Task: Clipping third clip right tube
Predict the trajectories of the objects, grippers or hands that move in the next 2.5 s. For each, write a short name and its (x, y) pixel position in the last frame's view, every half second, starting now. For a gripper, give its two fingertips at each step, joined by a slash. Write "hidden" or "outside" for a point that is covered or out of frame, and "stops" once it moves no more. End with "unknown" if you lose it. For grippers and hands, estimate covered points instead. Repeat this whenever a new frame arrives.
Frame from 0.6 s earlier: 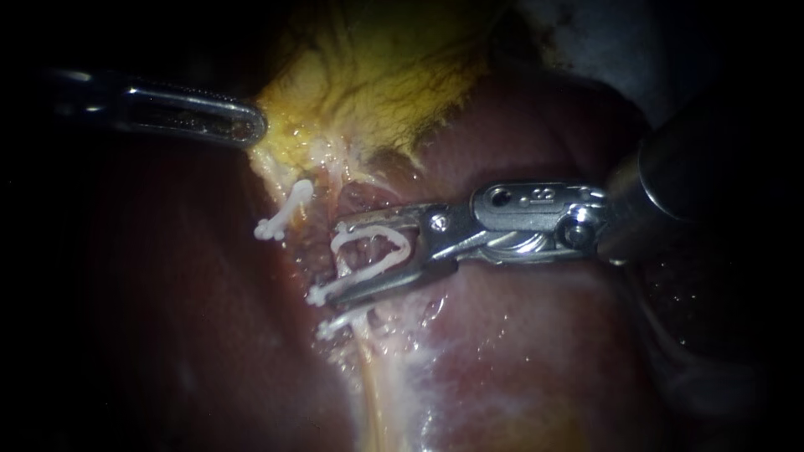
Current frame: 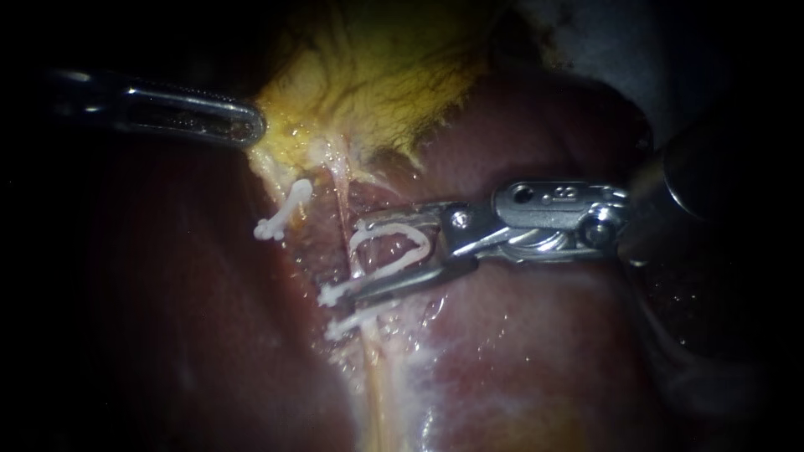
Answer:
white surgical clip: (376, 260) (371, 258) (366, 256) (363, 263) (360, 270) (357, 276)
right gripper: (358, 227)/(330, 300) (349, 231)/(332, 293) (340, 235)/(334, 286) (323, 231)/(320, 271) (306, 228)/(306, 255) (289, 225)/(291, 240)

